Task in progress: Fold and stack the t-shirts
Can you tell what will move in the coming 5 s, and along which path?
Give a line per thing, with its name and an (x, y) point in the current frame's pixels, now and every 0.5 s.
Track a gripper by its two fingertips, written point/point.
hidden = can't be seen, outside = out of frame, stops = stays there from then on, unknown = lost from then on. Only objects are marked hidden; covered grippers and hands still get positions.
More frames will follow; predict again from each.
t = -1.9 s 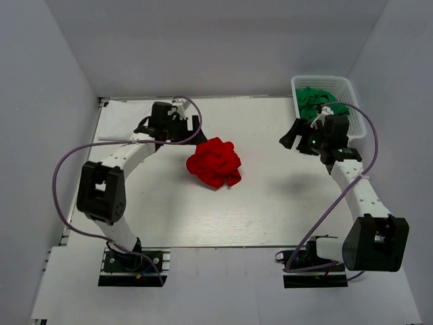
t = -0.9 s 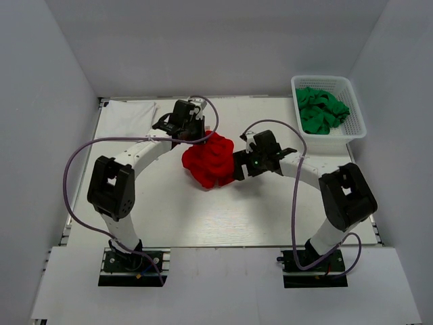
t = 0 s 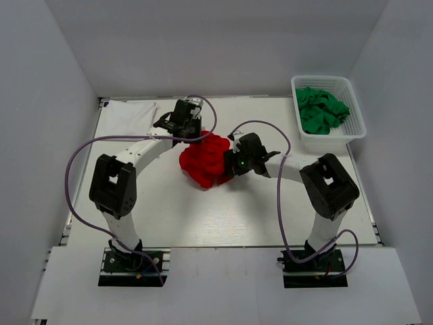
red t-shirt: (206, 159) (210, 151) (230, 129) (231, 112) (229, 139) (227, 158) (224, 153) stops
robot's left gripper: (200, 140)/(202, 140) (196, 132)/(197, 132) (183, 105)/(184, 105) (163, 89)/(165, 89) (154, 94)/(156, 94) (188, 129)/(189, 128) (178, 118)/(196, 114) (167, 134)/(187, 129) (159, 176)/(178, 168) (164, 177)/(177, 171) (171, 174)/(171, 174)
robot's right gripper: (223, 173)/(233, 169) (238, 154)/(238, 154) (282, 115)/(282, 115) (307, 97)/(307, 97) (303, 110)/(303, 110) (265, 134)/(265, 134) (257, 118)/(259, 118) (257, 121)/(278, 120) (265, 163)/(285, 166) (265, 169)/(285, 173) (265, 176)/(285, 180)

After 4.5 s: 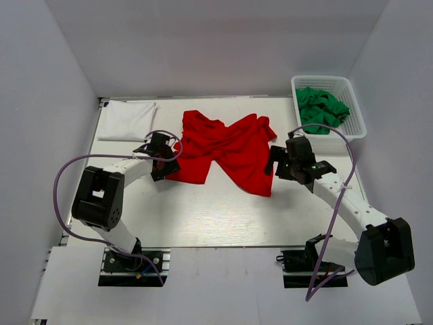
red t-shirt: (224, 152) (225, 152) (225, 152) (225, 150) (220, 142) (211, 134) (207, 136) (193, 147) (185, 177) (209, 185) (220, 176)
robot's left gripper: (164, 177)/(177, 171) (171, 174)/(171, 174) (171, 169)/(171, 169) (172, 169)/(172, 169) (166, 122)/(166, 122) (111, 75)/(111, 75) (71, 68)/(71, 68) (3, 76)/(3, 76) outside (138, 89)/(138, 89) (156, 99)/(156, 99)
robot's right gripper: (265, 169)/(285, 173) (265, 176)/(285, 180) (260, 191)/(275, 194) (264, 190)/(264, 190) (269, 139)/(269, 139) (304, 93)/(304, 93) (340, 87)/(340, 87) (365, 97)/(365, 97) (360, 108)/(360, 108) (301, 124)/(301, 124) (289, 128)/(289, 128)

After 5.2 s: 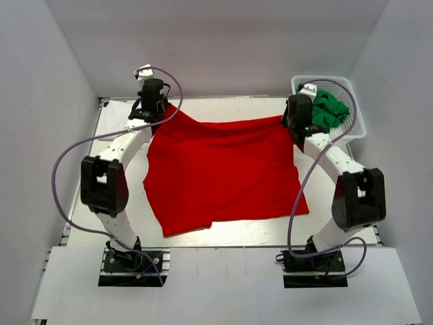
red t-shirt: (221, 170) (223, 159) (223, 161) (223, 161) (223, 161) (219, 185) stops
robot's left gripper: (158, 98)/(158, 98) (162, 85)/(163, 84) (161, 92)/(178, 84) (175, 120)/(192, 113) (178, 172)/(196, 164) (161, 206)/(180, 196) (171, 169)/(190, 159) (183, 176)/(201, 168) (182, 178)/(201, 171) (182, 177)/(200, 170) (171, 145)/(191, 138)
robot's right gripper: (289, 117)/(289, 117) (282, 101)/(287, 102) (265, 98)/(283, 99) (258, 135)/(276, 136) (261, 169)/(279, 173) (258, 205)/(276, 210) (253, 162)/(272, 165) (250, 146)/(268, 151) (252, 131)/(269, 136) (251, 106)/(267, 112) (257, 143)/(275, 147)

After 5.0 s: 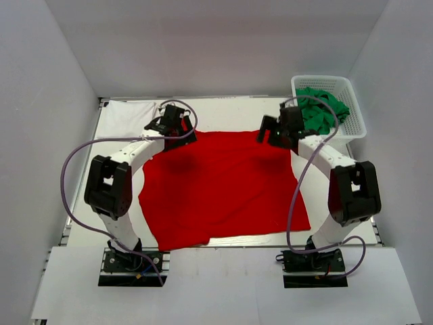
robot's left gripper: (172, 147)/(192, 140) (161, 143)/(178, 137) (164, 136)/(179, 130) (164, 135)/(179, 129) (169, 130)/(181, 126) (171, 133)/(179, 130) (175, 132)/(175, 132) (178, 126)/(178, 126) (191, 106)/(191, 106) (193, 104)/(208, 100) (189, 88)/(205, 85)
robot's right gripper: (257, 139)/(275, 143) (253, 160)/(271, 164) (252, 163)/(270, 167) (252, 162)/(269, 167) (252, 162)/(269, 166) (252, 162)/(269, 166) (252, 162)/(269, 166) (252, 162)/(269, 166) (251, 160)/(269, 164) (252, 159)/(269, 163) (255, 153)/(273, 157)

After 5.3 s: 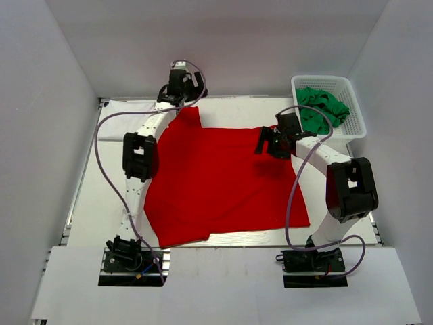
red t-shirt: (221, 178) (220, 177) (220, 176) (219, 176) (220, 175) (221, 170) (221, 155) (221, 152) (221, 152) (222, 152) (225, 148)
robot's left gripper: (190, 96)/(207, 91) (198, 112)/(214, 108) (198, 108)/(214, 103) (180, 90)/(200, 85) (164, 138)/(184, 135) (170, 135)/(189, 132) (172, 119)/(189, 115) (160, 143)/(180, 136) (163, 213)/(182, 203) (178, 203)/(178, 203) (195, 165)/(195, 165)
robot's right gripper: (255, 152)/(273, 156) (257, 159)/(275, 163) (257, 149)/(275, 152) (263, 136)/(283, 139) (263, 150)/(283, 152) (260, 140)/(278, 142) (260, 125)/(278, 125) (250, 124)/(270, 122) (262, 157)/(282, 161) (266, 158)/(286, 162) (269, 158)/(289, 163)

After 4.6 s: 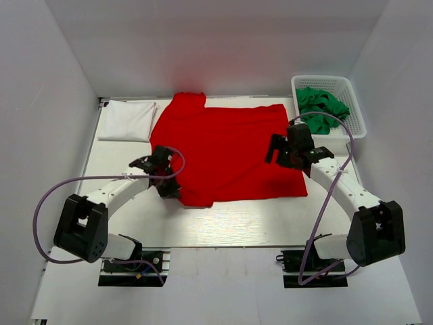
red t-shirt: (223, 152) (225, 148) (226, 147) (226, 147) (226, 147) (226, 147) (223, 151) (218, 157) (217, 159) (218, 157) (219, 154)
robot's left gripper: (180, 196)/(180, 196) (197, 160)/(197, 160) (191, 149)/(210, 143) (183, 170)/(200, 163) (188, 175)/(201, 169) (194, 171)/(194, 171) (183, 190)/(183, 190) (165, 229)/(176, 224) (177, 168)/(197, 160) (174, 149)/(192, 142) (181, 131)/(199, 125)
robot's right gripper: (266, 159)/(286, 163) (269, 158)/(289, 163) (265, 161)/(285, 165) (265, 160)/(285, 164) (266, 159)/(286, 164) (267, 160)/(287, 165) (268, 166)/(288, 170) (268, 169)/(288, 173) (267, 166)/(286, 170) (266, 163)/(285, 167) (270, 159)/(288, 163)

